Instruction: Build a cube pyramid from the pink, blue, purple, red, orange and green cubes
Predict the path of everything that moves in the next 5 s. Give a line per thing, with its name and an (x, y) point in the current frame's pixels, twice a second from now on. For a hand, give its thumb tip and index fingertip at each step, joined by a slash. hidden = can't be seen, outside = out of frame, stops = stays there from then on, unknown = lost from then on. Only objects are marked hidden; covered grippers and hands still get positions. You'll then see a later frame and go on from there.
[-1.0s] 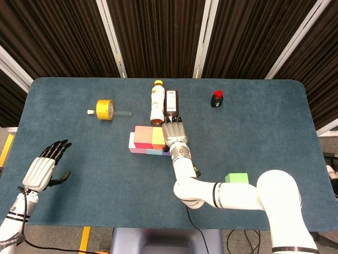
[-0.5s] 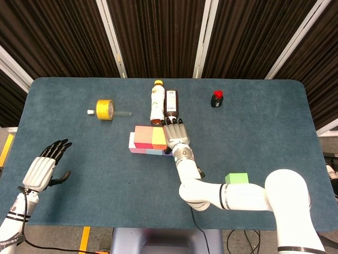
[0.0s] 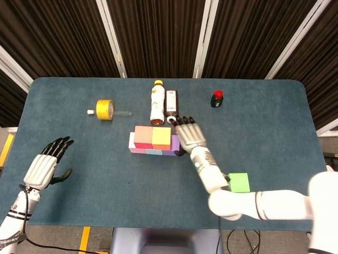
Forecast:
green cube: (237, 184) (237, 184) (237, 184) (237, 184) (229, 176) (199, 151) (164, 137) (154, 132) (151, 131) stops
left robot hand: (71, 169)/(73, 141) (73, 167)/(76, 139) (74, 169)/(75, 141) (72, 170)/(73, 141) (70, 169)/(70, 141) (72, 171)/(74, 143) (71, 171)/(73, 143) (69, 173)/(70, 144) (68, 173)/(69, 145) stops
right robot hand: (175, 152)/(171, 120) (219, 161)/(214, 127) (240, 188)/(233, 158) (244, 196)/(237, 171) (235, 187)/(227, 163) (203, 161)/(197, 136) (167, 147)/(161, 122) (156, 142)/(152, 117) (153, 141)/(150, 116) stops

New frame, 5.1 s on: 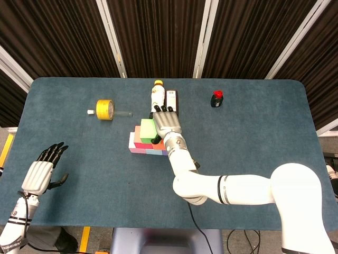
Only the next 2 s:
left robot hand: (67, 174)/(68, 146) (67, 174)/(68, 146) (66, 174)/(66, 146) (62, 172)/(61, 143) (54, 171)/(51, 143)
right robot hand: (152, 141)/(149, 117) (151, 141)/(149, 117) (153, 141)/(152, 114) (165, 136)/(164, 103) (202, 138)/(203, 101)

